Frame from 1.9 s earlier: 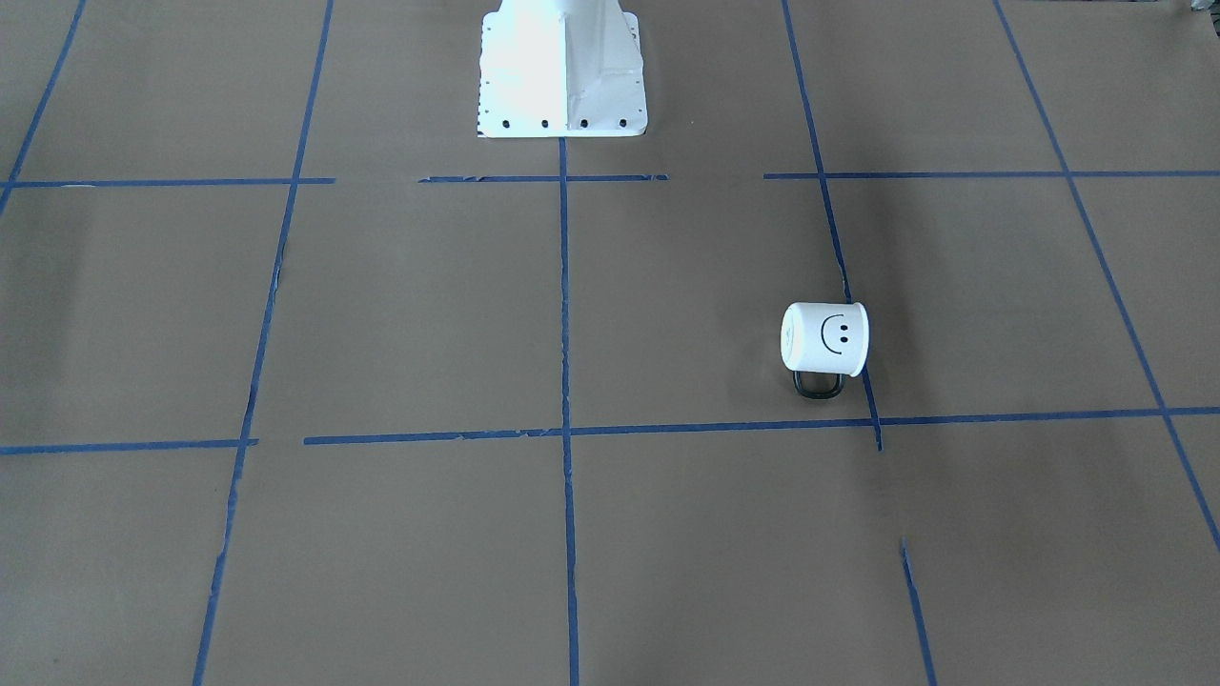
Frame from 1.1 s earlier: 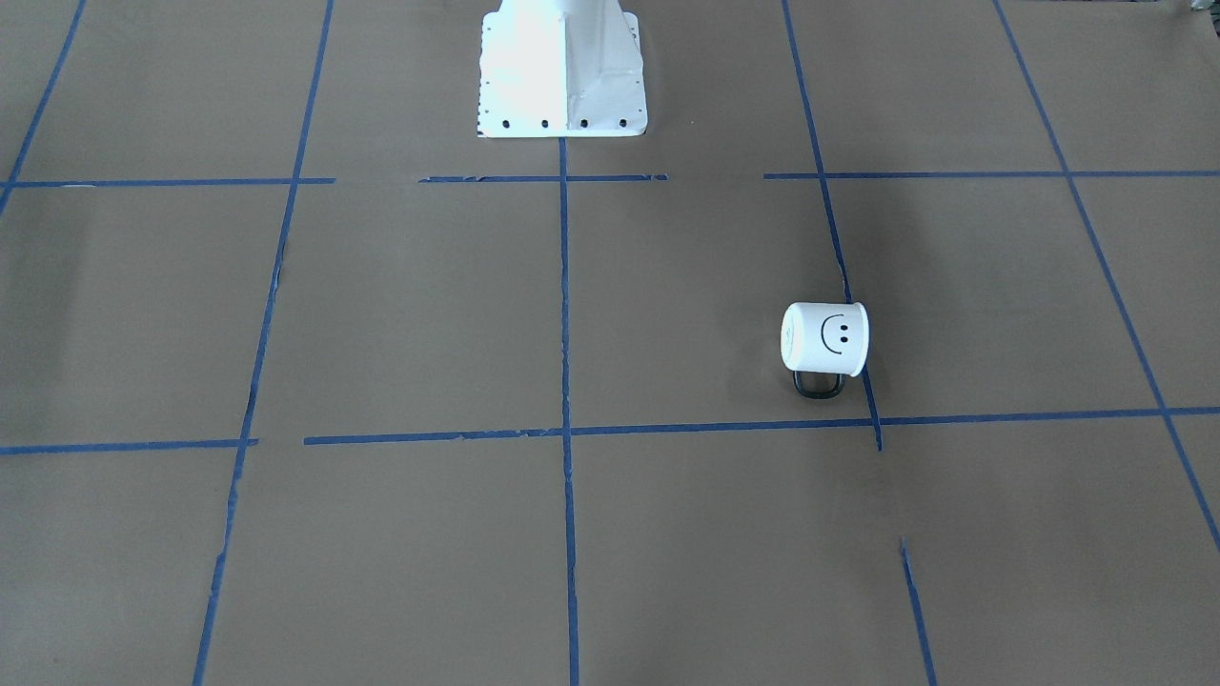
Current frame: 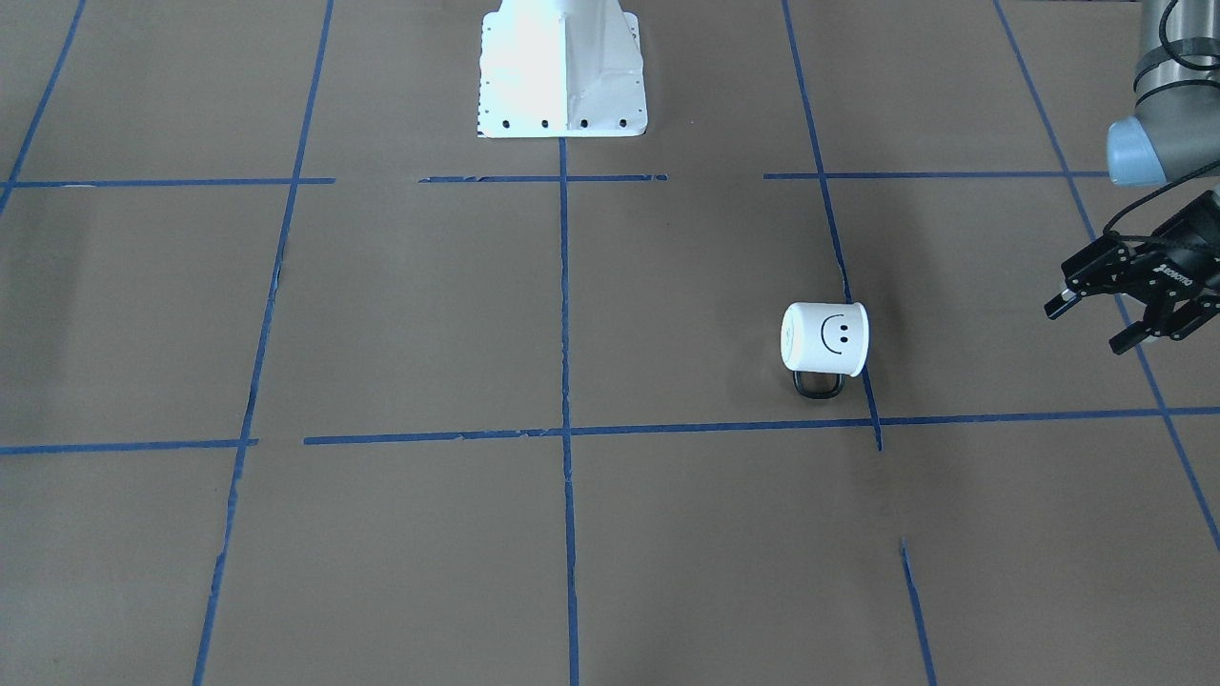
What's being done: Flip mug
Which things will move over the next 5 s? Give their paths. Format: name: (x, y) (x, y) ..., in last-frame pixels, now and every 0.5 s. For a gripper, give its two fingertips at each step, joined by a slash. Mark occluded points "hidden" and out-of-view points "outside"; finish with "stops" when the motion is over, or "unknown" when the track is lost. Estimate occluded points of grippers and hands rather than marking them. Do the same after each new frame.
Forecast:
white smiley mug with black handle: (823, 343) (823, 343) (823, 343) (823, 343) (823, 343) (823, 343) (823, 343) (819, 340) (814, 339) (807, 339) (792, 336)
robot's left gripper: (1110, 347)/(1049, 315) (1008, 339)/(962, 312) (949, 331)/(913, 312) (916, 333)/(891, 317) (877, 337)/(856, 320) (860, 342)/(839, 326) (845, 337)/(825, 323) (825, 334)/(812, 325) (815, 330)/(806, 323) (805, 329)/(799, 325) (788, 326)/(786, 325)

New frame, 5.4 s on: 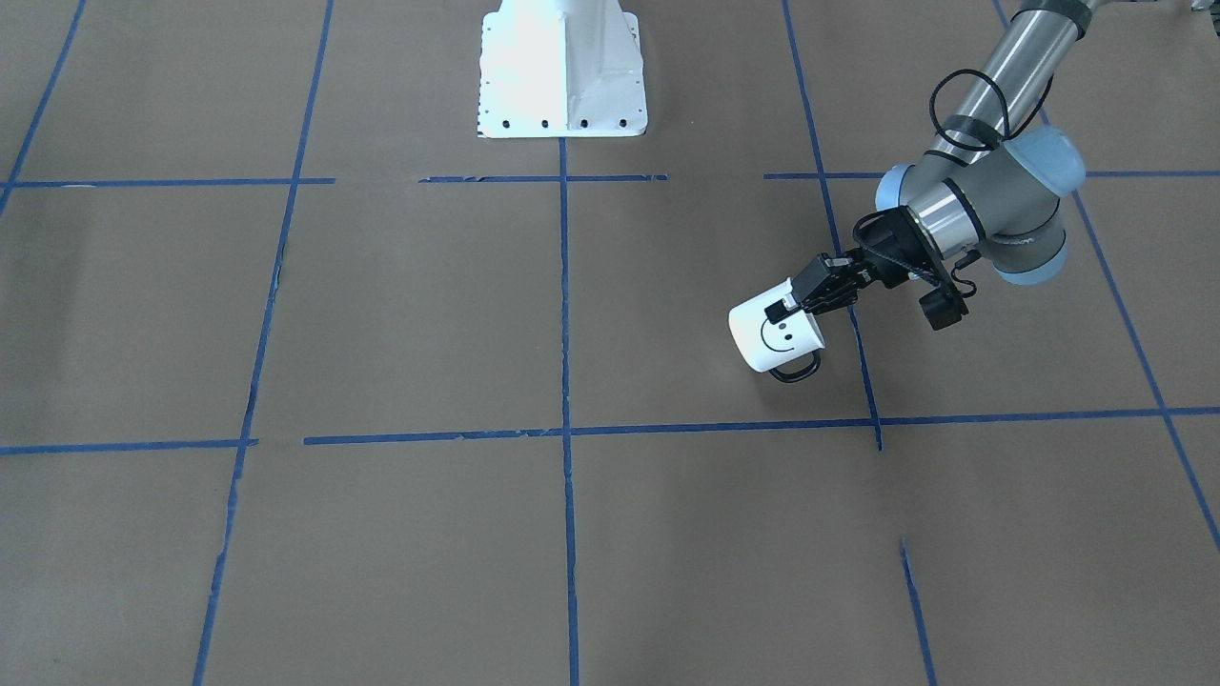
white smiley mug with black handle: (776, 332) (733, 333) (679, 340) (627, 343) (590, 337) (586, 338) (582, 339) (575, 329) (568, 320) (561, 313) (559, 311)
robot's left gripper: (769, 319)/(768, 318) (723, 320)/(721, 319) (663, 325)/(660, 324) (591, 324)/(587, 323) (550, 320)/(546, 320) (542, 330)/(538, 329) (549, 329)/(545, 328) (549, 323)/(545, 321) (538, 302)/(534, 300) (545, 295)/(515, 283) (559, 290)/(496, 263)

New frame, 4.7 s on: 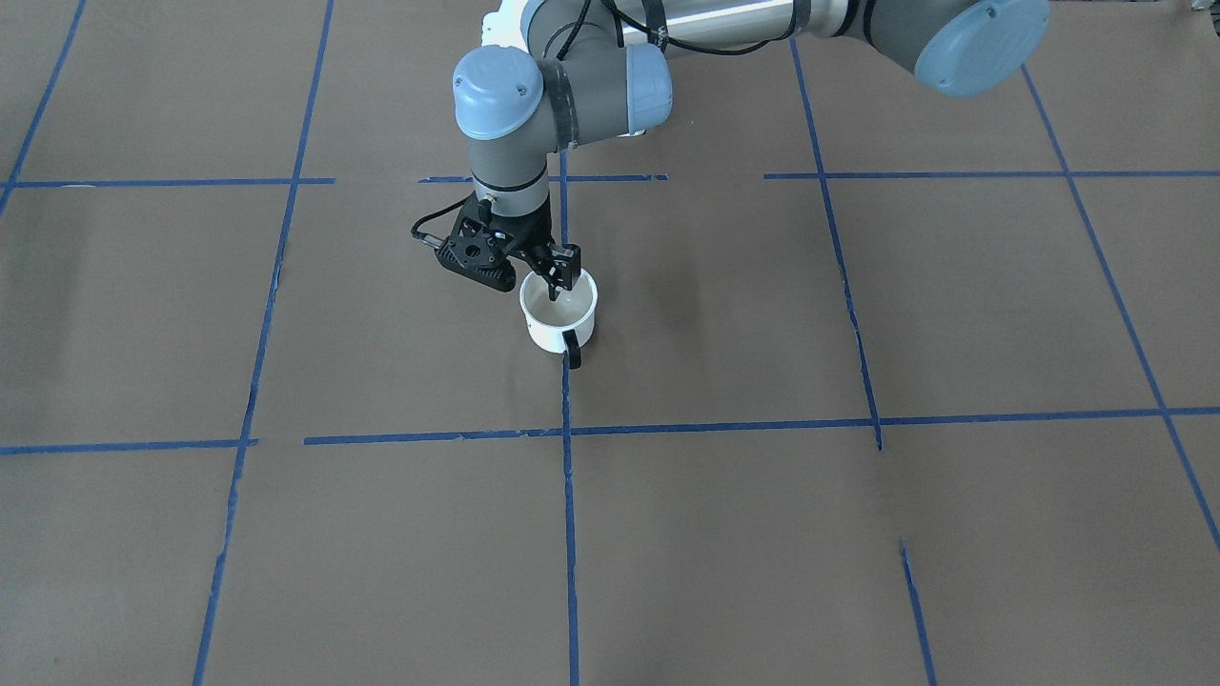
robot's left gripper: (551, 294)/(504, 274) (574, 289)/(508, 260) (656, 302)/(583, 274) (802, 355)/(723, 333) (1058, 373)/(974, 354) outside/(1186, 313) outside outside outside outside outside

